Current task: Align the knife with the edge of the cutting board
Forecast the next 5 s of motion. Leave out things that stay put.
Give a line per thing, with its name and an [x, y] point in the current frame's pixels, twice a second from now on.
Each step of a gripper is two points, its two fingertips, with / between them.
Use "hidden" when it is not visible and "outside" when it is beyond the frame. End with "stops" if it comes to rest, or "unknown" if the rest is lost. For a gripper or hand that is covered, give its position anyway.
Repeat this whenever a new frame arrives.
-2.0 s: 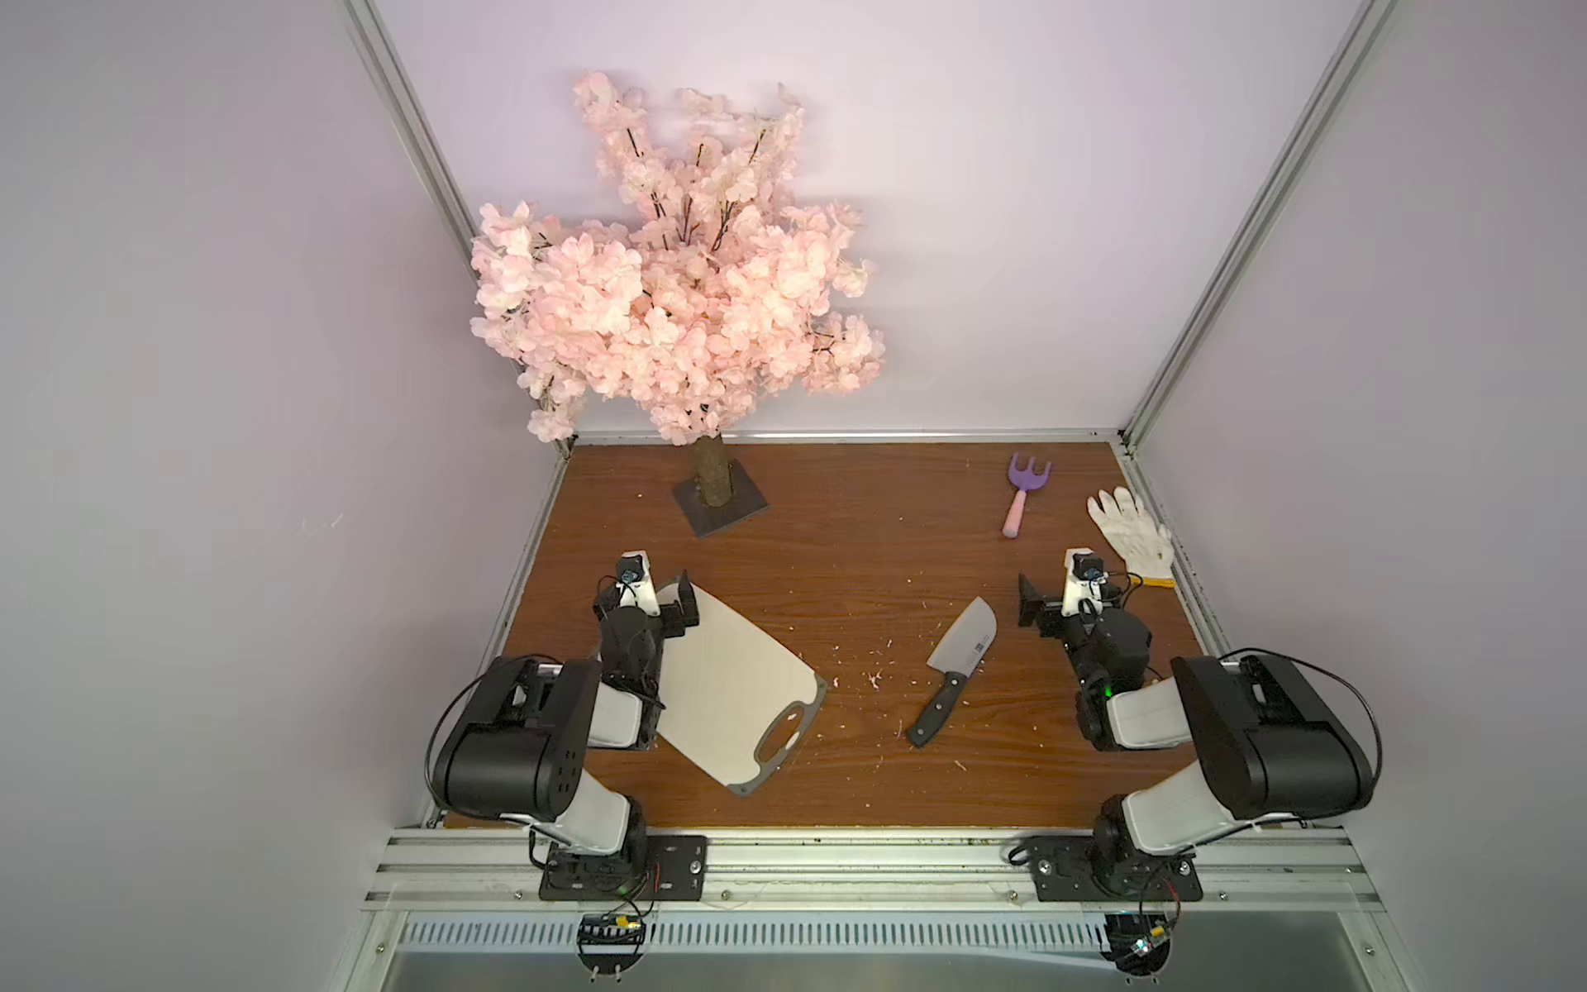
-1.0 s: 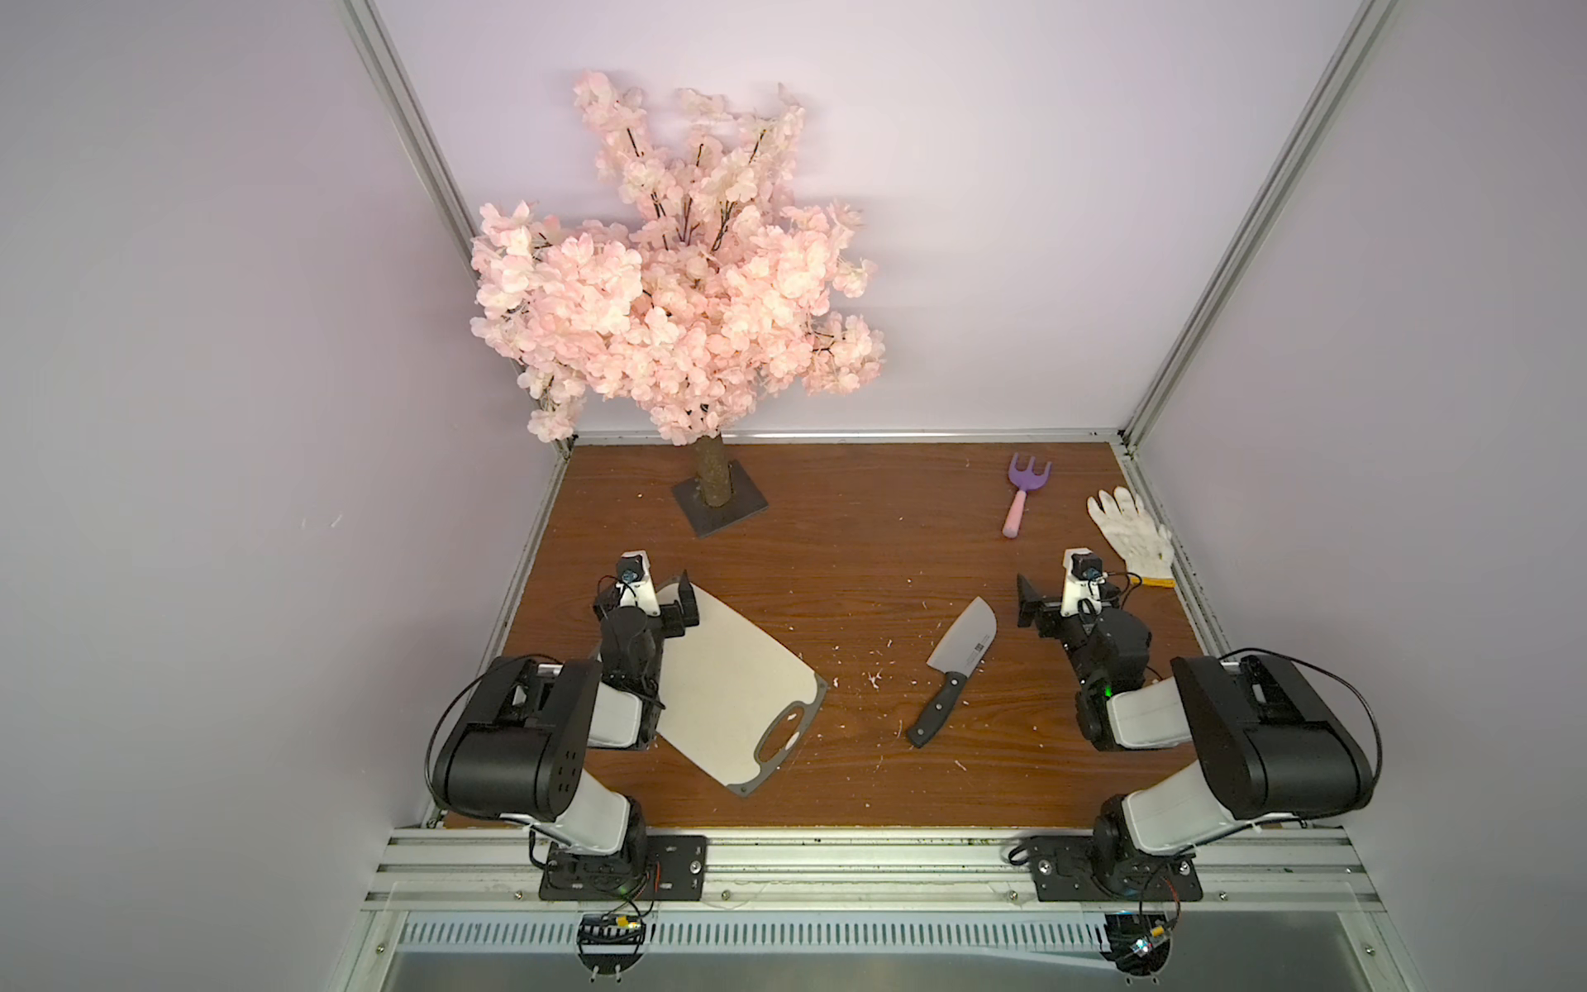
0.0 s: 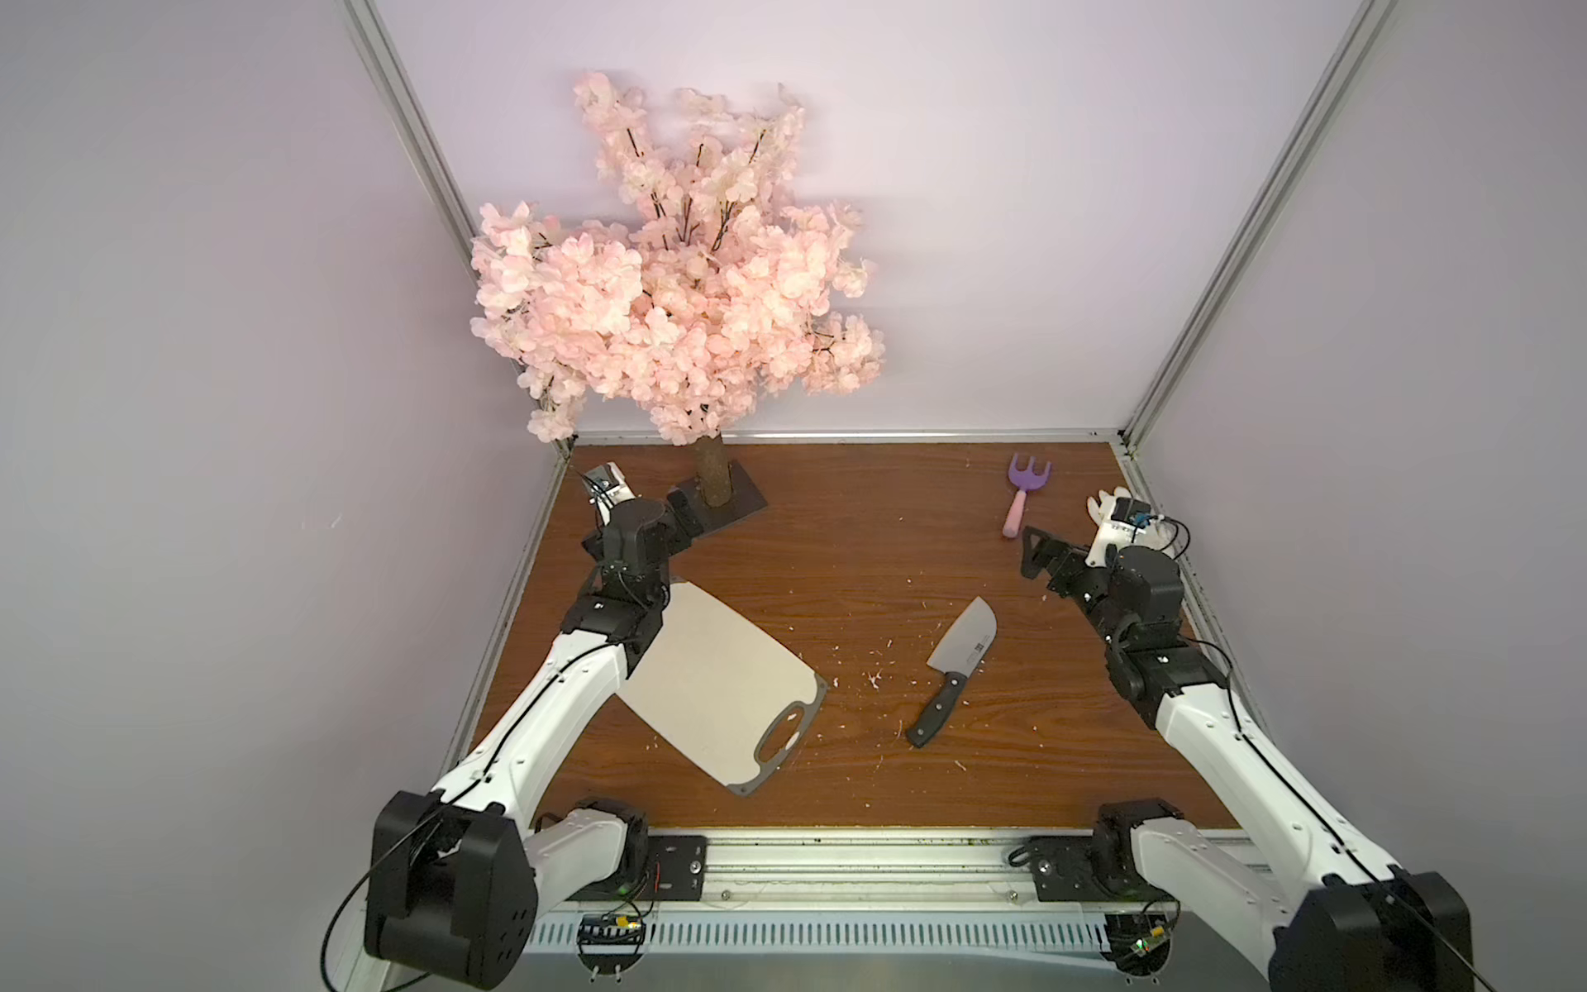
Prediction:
black-handled kitchen knife: [955, 667] [955, 667] [955, 667] [955, 667] [930, 657] [930, 652] [949, 594] [954, 563] stops
left gripper: [588, 538]/[692, 489] [678, 566]/[745, 551] [768, 615]/[812, 613] [798, 655]/[836, 655] [796, 655]/[833, 655] [796, 655]/[833, 655] [800, 658]/[835, 660] [811, 681]/[843, 683] [818, 708]/[845, 709] [818, 727]/[840, 727] [824, 728]/[841, 728]
right gripper: [1027, 533]/[1094, 551] [956, 619]/[994, 639] [930, 680]/[955, 693] [913, 722]/[937, 734] [915, 717]/[942, 719] [923, 712]/[950, 712] [946, 643]/[971, 643] [947, 593]/[975, 596] [944, 582]/[970, 591] [946, 595]/[966, 610] [938, 646]/[958, 659]

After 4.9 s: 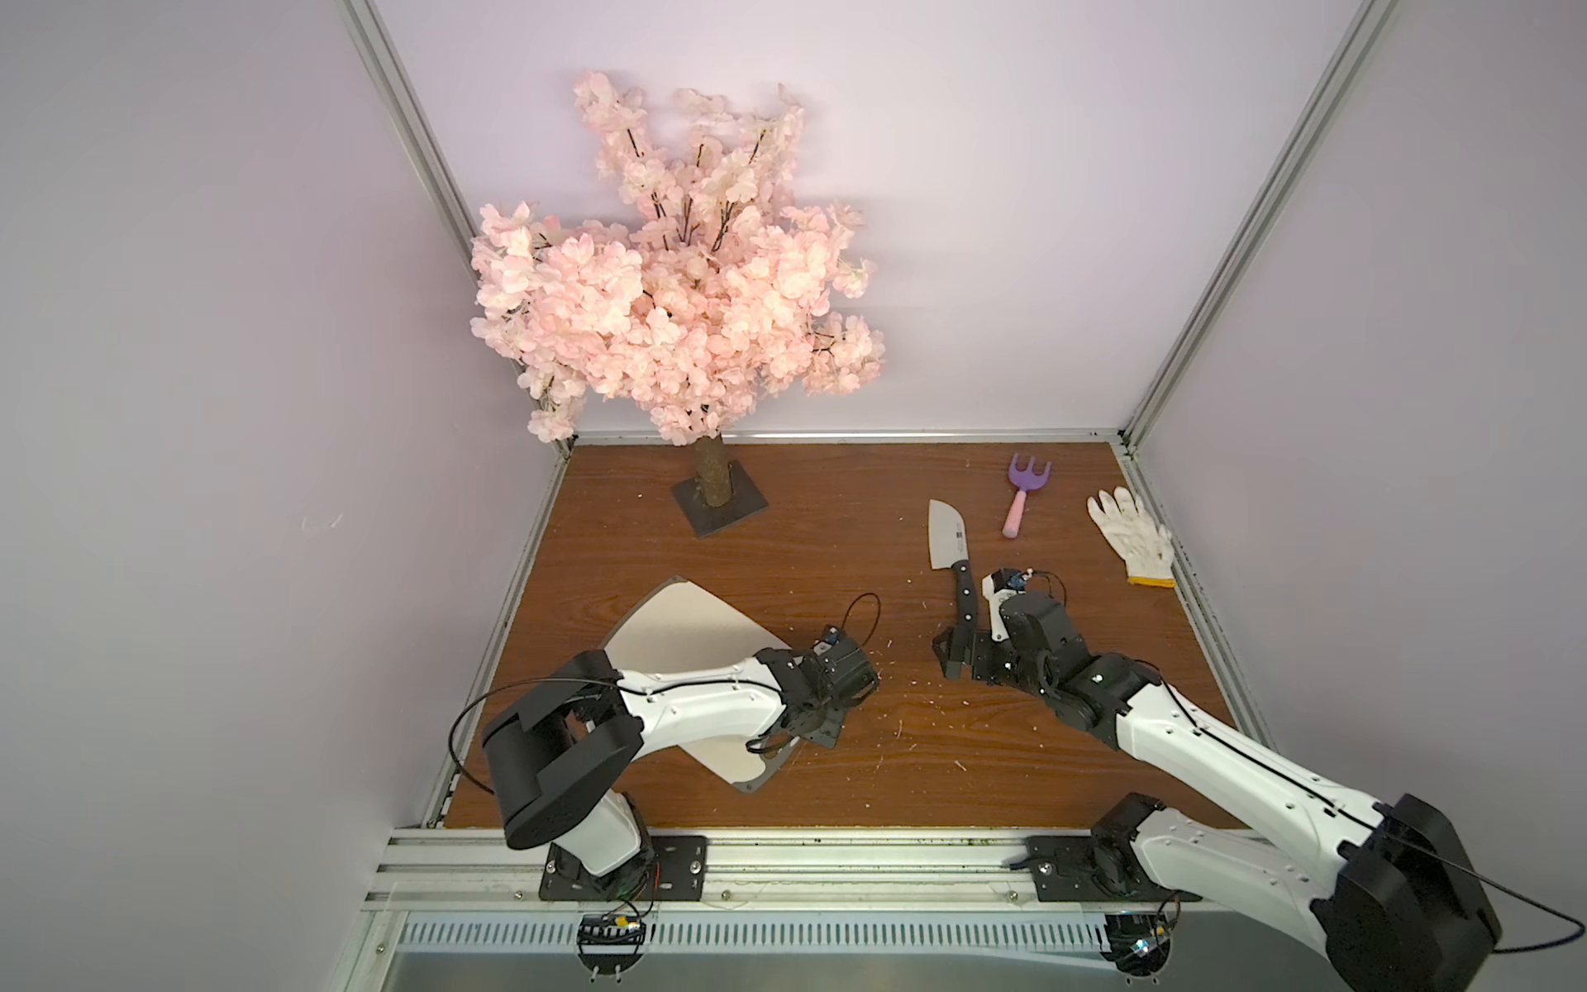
white cutting board with grey trim: [717, 682] [751, 682] [751, 682] [751, 682] [751, 682] [751, 682] [753, 682] [760, 677] [769, 672] [785, 670] [803, 673]
left gripper: [818, 727]/[836, 727] [858, 739]/[875, 739] [868, 742]/[890, 744] [764, 675]/[797, 670] [698, 660]/[728, 656] [679, 672]/[704, 670] [694, 658]/[717, 653] [715, 640]/[738, 634] [741, 621]/[764, 614] [778, 601]/[801, 594] [812, 582]/[838, 576]
right gripper: [937, 645]/[957, 657] [945, 655]/[965, 667] [942, 657]/[962, 670] [877, 640]/[897, 653] [832, 640]/[852, 651] [816, 647]/[836, 657] [810, 664]/[829, 676] [805, 686]/[825, 699] [799, 709]/[819, 724] [791, 729]/[811, 747] [789, 731]/[811, 748]

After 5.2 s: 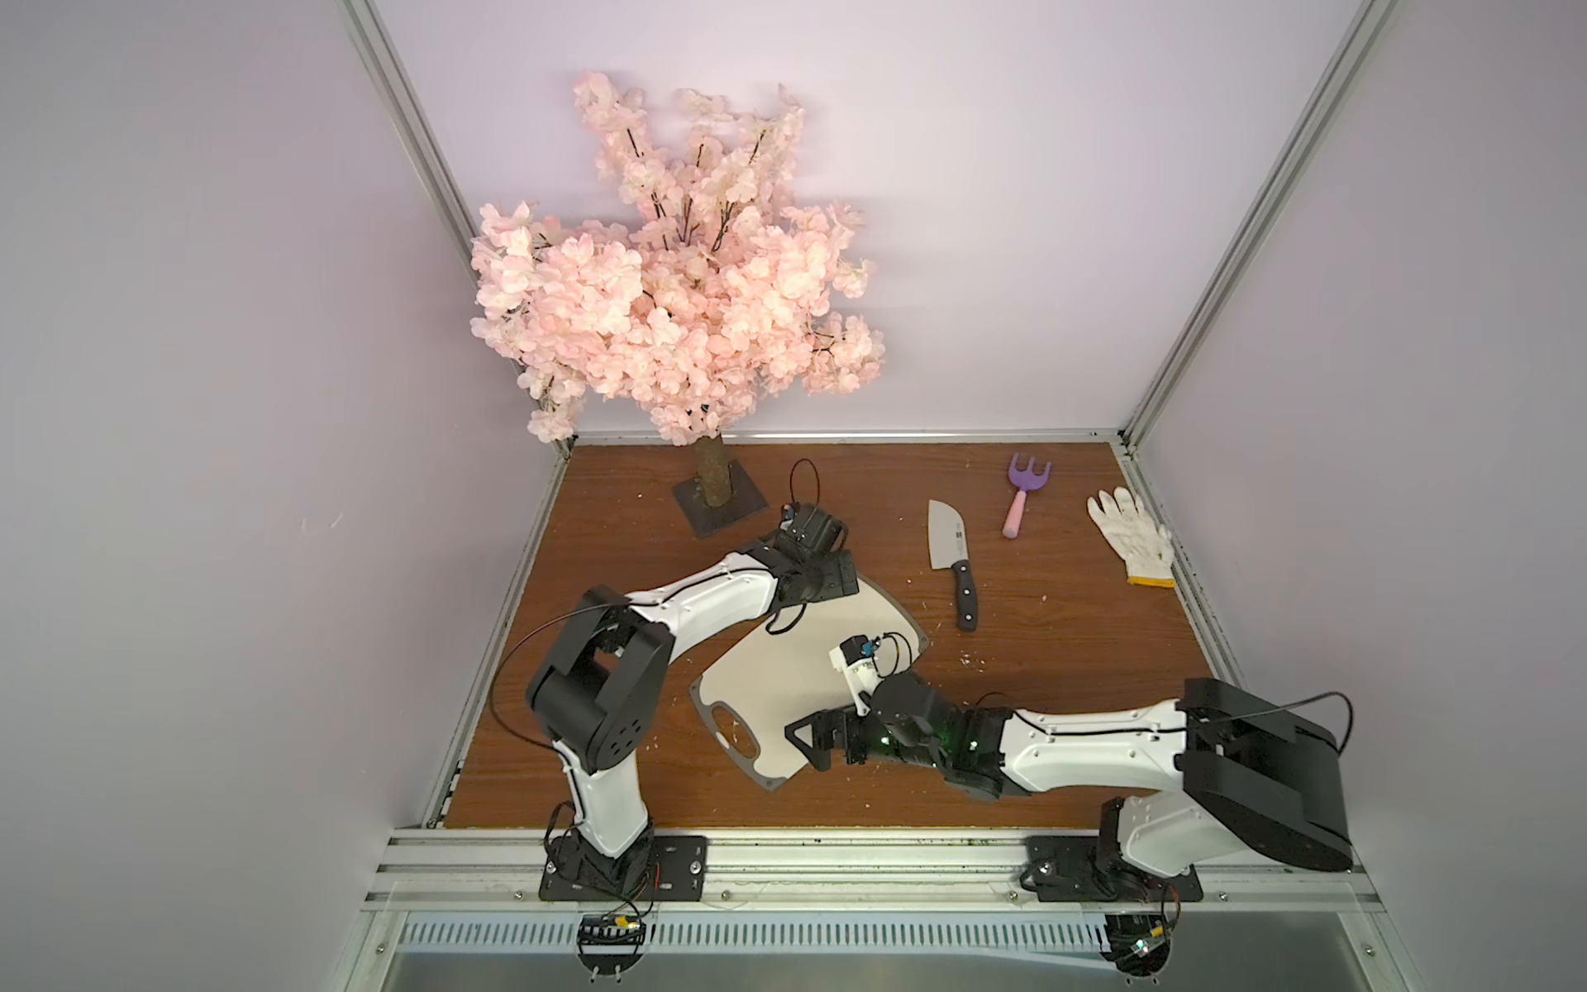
white cutting board with grey trim: [808, 675] [808, 675] [808, 675] [808, 675] [810, 674] [816, 672] [824, 671] [831, 666] [833, 662] stops
left gripper: [823, 575]/[850, 570] [760, 580]/[785, 576] [728, 647]/[751, 645] [722, 682]/[745, 680] [727, 678]/[749, 675] [734, 667]/[756, 662] [739, 655]/[762, 650] [743, 638]/[765, 632] [752, 621]/[774, 614] [758, 611]/[781, 603] [769, 609]/[792, 601]
right gripper: [789, 732]/[811, 749] [850, 631]/[872, 648] [859, 585]/[878, 599] [860, 588]/[877, 598] [861, 597]/[879, 607] [871, 609]/[891, 620] [884, 620]/[904, 632] [894, 634]/[914, 646] [901, 645]/[921, 660] [905, 661]/[925, 678] [912, 673]/[932, 690]

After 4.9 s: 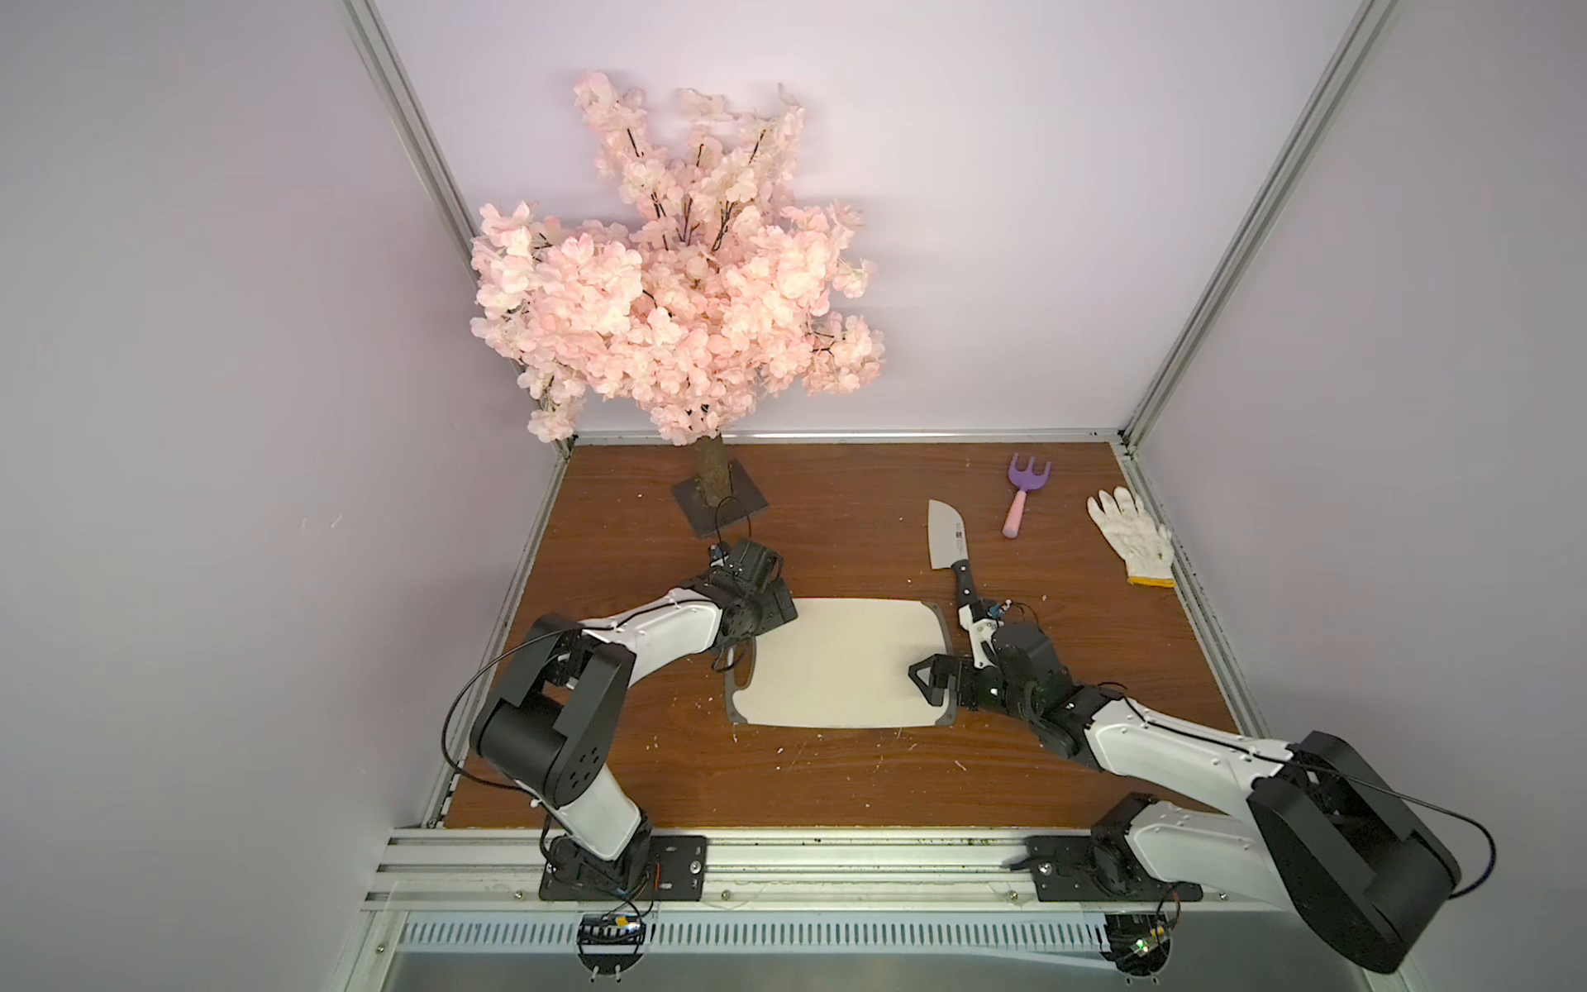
black-handled kitchen knife: [952, 558] [952, 558] [950, 558] [949, 559] [948, 560] [947, 560] [947, 560] [947, 560] [945, 560] [967, 546] [945, 526]
white cutting board with grey trim: [841, 662] [853, 665] [865, 665] [873, 666] stops
left gripper: [766, 608]/[789, 600] [781, 613]/[803, 605] [793, 618]/[816, 610] [798, 619]/[820, 612] [804, 622]/[826, 614] [800, 619]/[823, 612] [784, 610]/[806, 603] [802, 505]/[831, 500] [801, 528]/[831, 526] [793, 521]/[821, 516] [789, 516]/[816, 513]
right gripper: [910, 672]/[930, 689] [923, 675]/[942, 694] [935, 667]/[952, 687] [936, 657]/[956, 675] [937, 643]/[959, 662] [944, 627]/[965, 645] [955, 598]/[972, 610] [964, 595]/[981, 594] [977, 598]/[992, 588] [977, 595]/[994, 590] [962, 580]/[979, 575]

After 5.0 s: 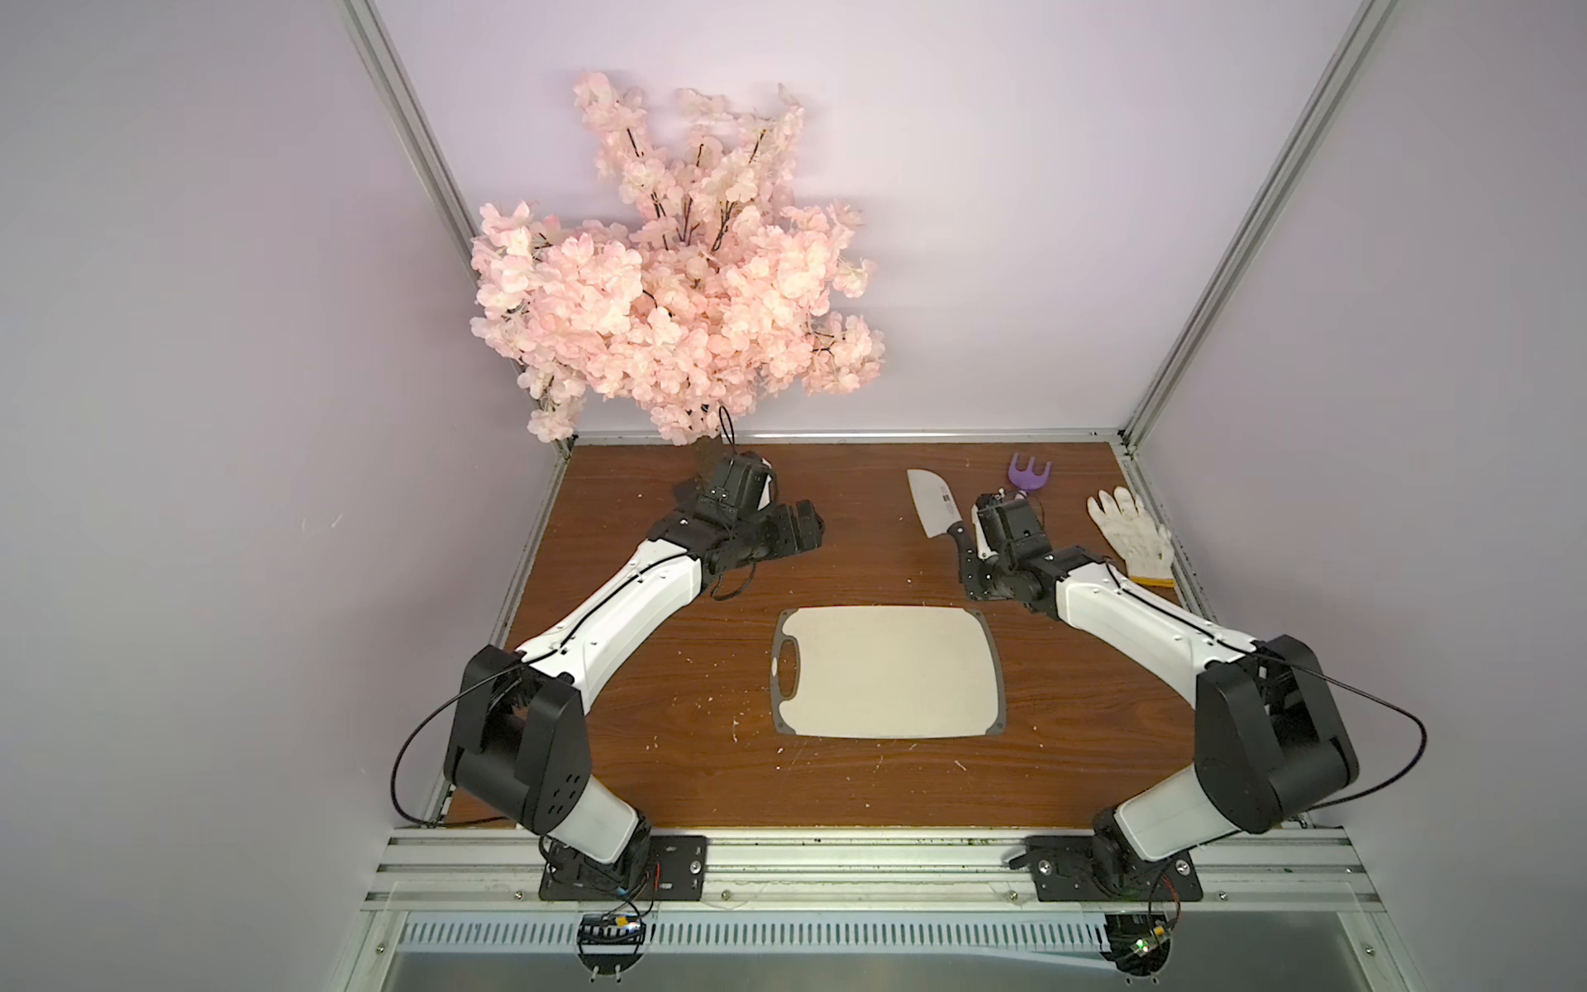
black-handled kitchen knife: [945, 526] [939, 548] [935, 584] [931, 610] [917, 625] [906, 626] [888, 632] [880, 630] stops
left gripper: [789, 516]/[816, 513] [788, 516]/[815, 513] [781, 513]/[808, 508] [779, 514]/[806, 509] [779, 516]/[806, 511] [807, 536]/[834, 531] [836, 548]/[865, 543] [846, 536]/[870, 533] [860, 558]/[885, 556] [863, 588]/[890, 585] [858, 595]/[875, 595]
right gripper: [962, 580]/[979, 575] [953, 608]/[971, 603] [942, 646]/[961, 641] [937, 674]/[957, 669] [937, 687]/[957, 682] [922, 689]/[946, 684] [905, 687]/[930, 680] [900, 684]/[925, 677] stops

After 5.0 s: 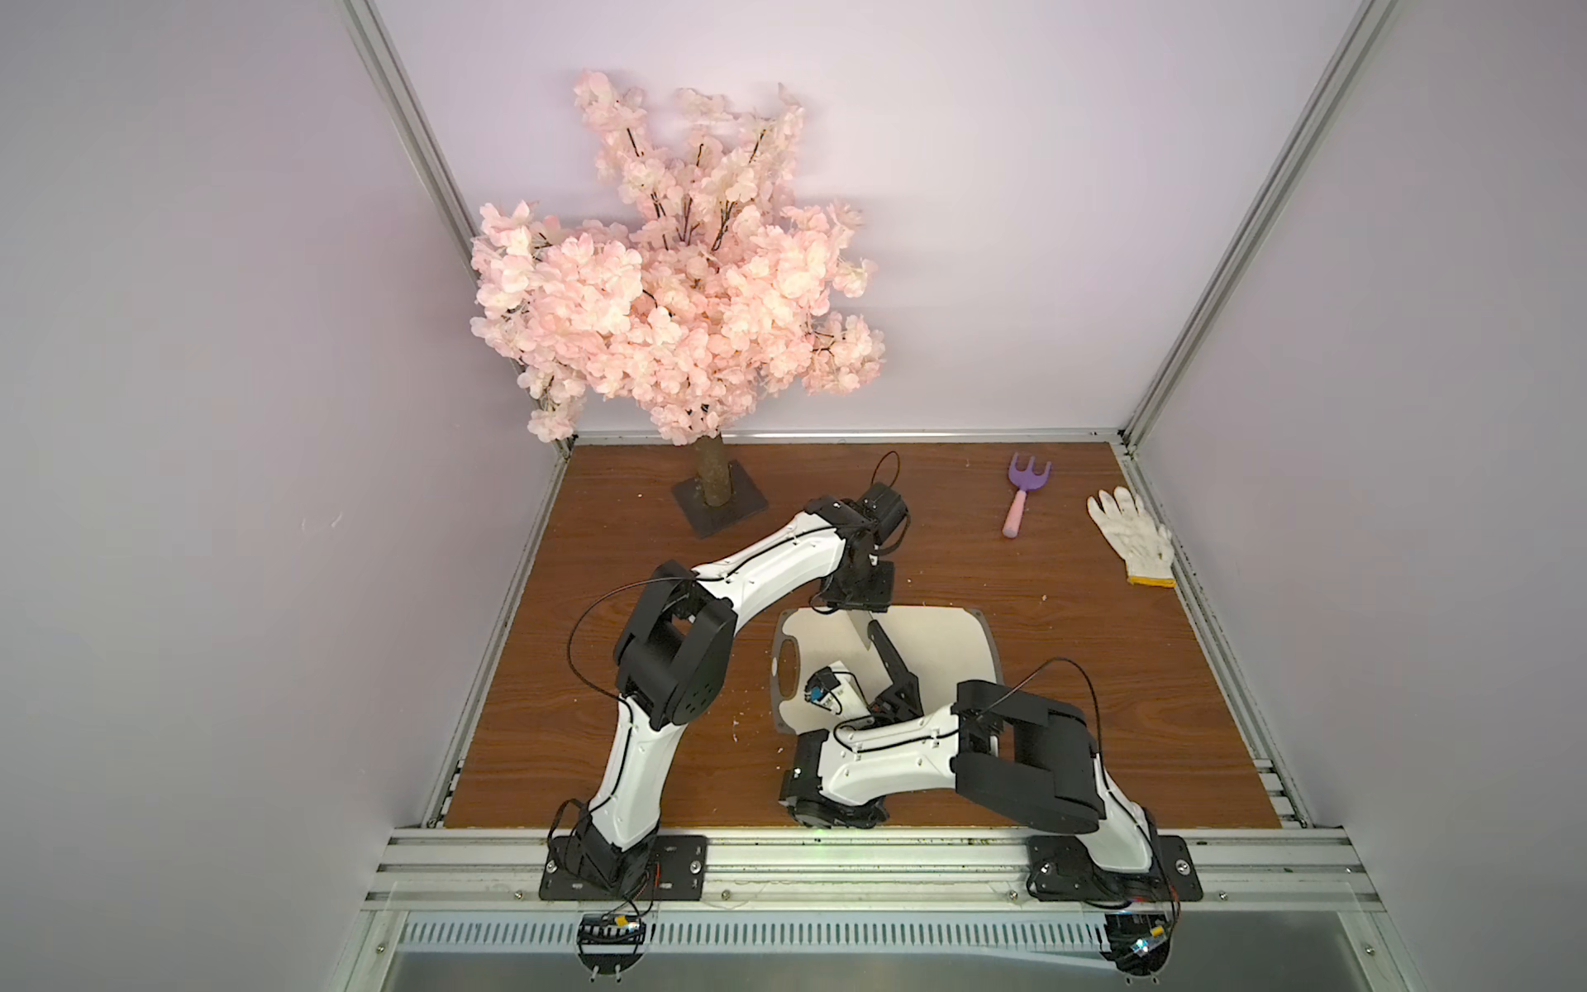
right gripper: [890, 684]/[915, 677] [883, 684]/[908, 677] [875, 687]/[899, 681] [867, 683]/[900, 676] [859, 687]/[905, 684] [886, 708]/[931, 698] [895, 721]/[930, 734] [862, 727]/[891, 737] [847, 723]/[875, 729] [843, 709]/[873, 714] [848, 702]/[875, 707]

